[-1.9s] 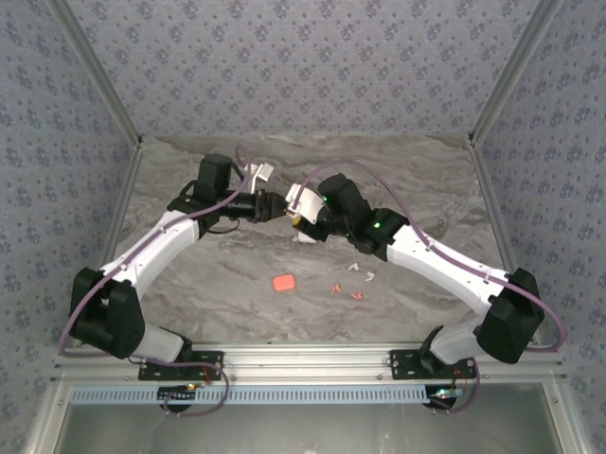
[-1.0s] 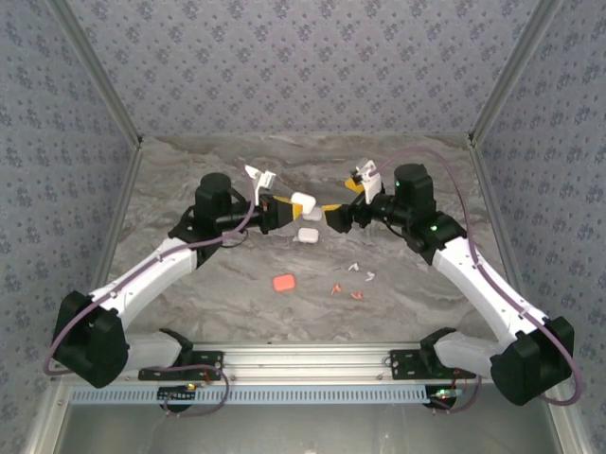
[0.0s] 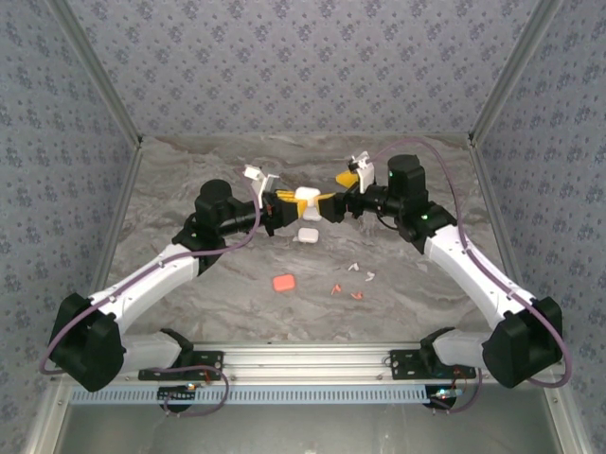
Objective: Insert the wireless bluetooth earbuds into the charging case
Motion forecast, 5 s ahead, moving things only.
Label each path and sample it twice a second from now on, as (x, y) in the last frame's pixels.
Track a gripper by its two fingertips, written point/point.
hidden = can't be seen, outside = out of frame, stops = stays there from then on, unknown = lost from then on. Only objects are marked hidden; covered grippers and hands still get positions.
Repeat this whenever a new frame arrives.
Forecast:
white charging case: (307, 197) (307, 196) (308, 195) (308, 196) (304, 200) (302, 201) (302, 201) (302, 201) (310, 210) (320, 212) (320, 212)
white earbud: (353, 267) (353, 267) (353, 267) (353, 267) (353, 267) (353, 267) hidden hidden (351, 217) (327, 199) (321, 203)
robot's left gripper: (303, 200)/(306, 202) (302, 197)/(305, 200) (304, 201)/(307, 204) (304, 200)/(307, 203) (299, 205)/(302, 208) (298, 206)/(301, 209) (298, 207)/(301, 210) (298, 208)/(301, 211) (306, 215)/(308, 217) (316, 217)/(318, 220) (316, 218)/(318, 221)
robot's right gripper: (316, 198)/(337, 180) (315, 194)/(337, 176) (319, 186)/(342, 168) (347, 186)/(373, 176) (353, 253)/(370, 252) (351, 264)/(363, 263) (352, 267)/(359, 267) (353, 263)/(358, 262) (355, 219)/(360, 216) (329, 200)/(334, 194) (324, 205)/(328, 199)

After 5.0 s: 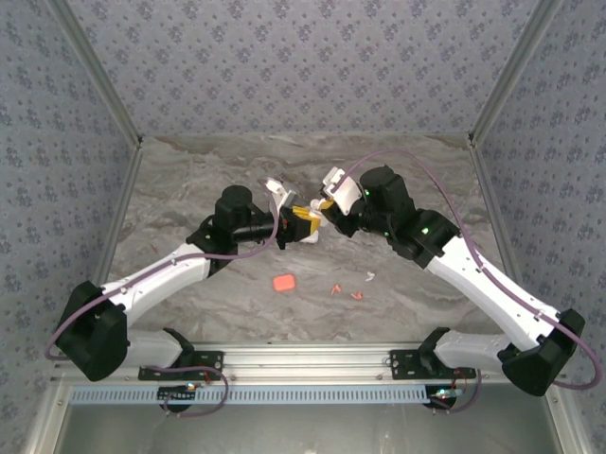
white charging case: (320, 212) (320, 213) (321, 212) (319, 208) (315, 201) (313, 201) (313, 201) (312, 201) (311, 206) (313, 209) (317, 212)
white earbud: (321, 203) (317, 210) (317, 209) (315, 206) (310, 200) (309, 200) (309, 200) (308, 201) (306, 205) (309, 208) (312, 211)
robot's left gripper: (316, 218)/(318, 221) (317, 219)/(319, 222) (317, 219)/(319, 222) (315, 211)/(317, 215) (310, 206)/(313, 210) (309, 206)/(312, 210) (308, 206)/(311, 210) (308, 207)/(311, 211) (307, 211)/(310, 215) (310, 215)/(312, 218) (313, 217)/(316, 220)
robot's right gripper: (324, 205)/(328, 200) (320, 212)/(324, 206) (318, 215)/(324, 205) (344, 196)/(363, 181) (374, 234)/(394, 234) (369, 269)/(384, 271) (364, 271)/(376, 273) (367, 273)/(374, 274) (367, 258)/(373, 257) (356, 206)/(362, 203) (333, 199)/(339, 193)

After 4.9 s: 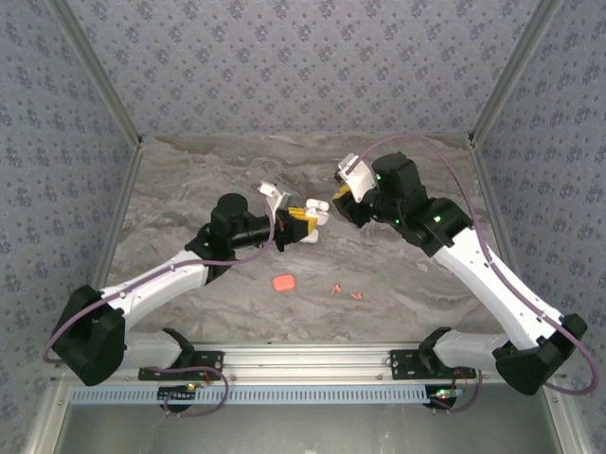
white charging case: (317, 212) (317, 212) (318, 210) (318, 207) (318, 205) (319, 198) (319, 194) (314, 195) (298, 194) (282, 194) (287, 206)
white earbud: (312, 211) (312, 211) (313, 209) (313, 207) (313, 204) (313, 197) (313, 192) hidden hidden hidden hidden
robot's left gripper: (313, 217)/(315, 220) (313, 217)/(316, 220) (313, 217)/(316, 220) (313, 217)/(316, 220) (315, 211)/(317, 214) (316, 200)/(318, 203) (316, 198)/(318, 202) (318, 201)/(320, 205) (313, 202)/(315, 205) (280, 196)/(283, 196) (284, 209)/(287, 207)
robot's right gripper: (336, 197)/(342, 192) (327, 204)/(333, 198) (325, 208)/(331, 201) (322, 212)/(328, 204) (336, 190)/(356, 176) (328, 194)/(345, 186) (313, 195)/(325, 185) (317, 199)/(330, 188) (325, 199)/(347, 188) (367, 191)/(395, 193) (372, 194)/(398, 201)

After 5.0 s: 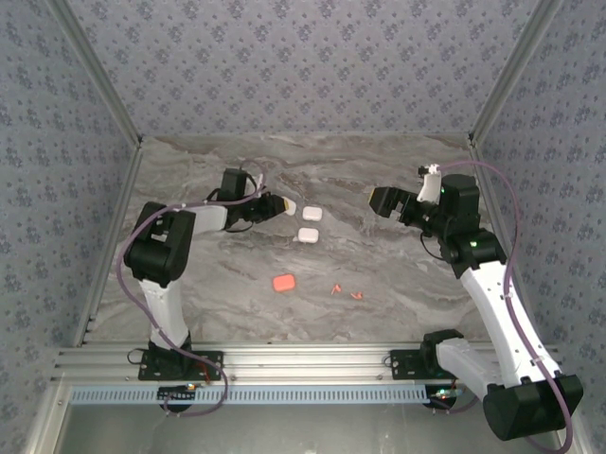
orange charging case: (284, 282) (284, 282) (284, 282) (284, 282) (283, 283) (282, 283) (280, 284) (283, 277) (296, 250) (309, 223) (318, 206)
robot's left gripper: (284, 209)/(287, 208) (278, 214)/(287, 210) (246, 191)/(262, 188) (190, 202)/(221, 197) (181, 213)/(214, 206) (183, 214)/(215, 207) (184, 215)/(217, 208) (193, 216)/(224, 211) (250, 218)/(269, 216) (297, 212)/(309, 211) (314, 213)/(320, 212)
robot's right gripper: (372, 194)/(398, 201) (367, 205)/(396, 207) (327, 254)/(348, 225) (308, 287)/(306, 253) (292, 287)/(289, 262) (291, 290)/(288, 270) (288, 291)/(285, 271) (289, 282)/(288, 268) (316, 230)/(322, 216) (321, 218)/(329, 204) (321, 218)/(329, 204)

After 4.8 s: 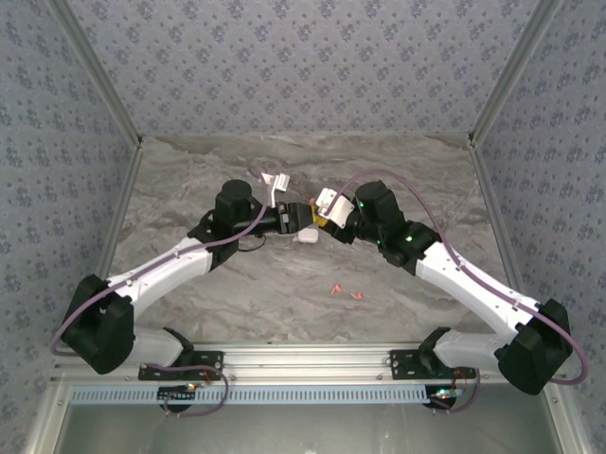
orange charging case: (317, 207) (319, 205) (320, 203) (322, 203) (323, 205) (324, 204) (315, 204) (307, 208) (298, 212) (292, 215) (297, 218)
robot's left gripper: (311, 213)/(319, 212) (316, 212)/(319, 212) (315, 207)/(317, 208) (317, 207)/(319, 210) (317, 208)/(319, 212) (319, 210)/(321, 213) (306, 212)/(309, 216) (288, 222)/(292, 225) stops
robot's right gripper: (321, 218)/(329, 204) (321, 218)/(329, 203) (326, 220)/(348, 189) (333, 208)/(356, 184) (333, 204)/(356, 182) (339, 193)/(365, 174) (356, 213)/(380, 206) (336, 280)/(352, 276) (332, 287)/(344, 283) (332, 286)/(341, 284) (331, 288)/(336, 286)

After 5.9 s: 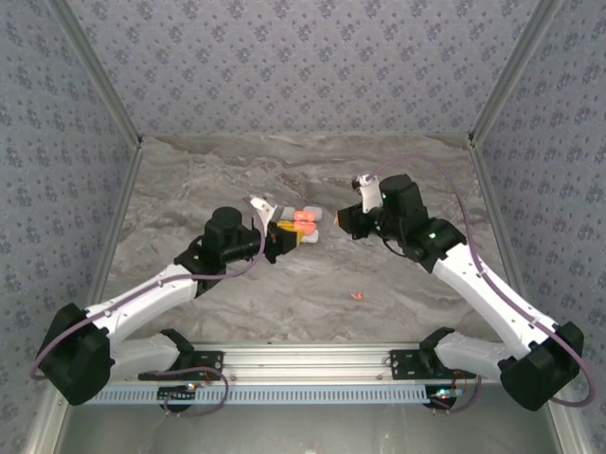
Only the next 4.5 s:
orange earbud: (336, 219) (316, 211) (309, 219) (308, 220) (309, 220) (307, 218) (303, 216) stops
robot's right gripper: (338, 214)/(343, 212) (317, 204)/(321, 201) (311, 215)/(316, 212) (309, 217)/(313, 214) (316, 215)/(330, 207) (363, 252)/(377, 251) (363, 287)/(379, 289) (353, 285)/(371, 285) (352, 293)/(370, 291) (346, 277)/(365, 275)

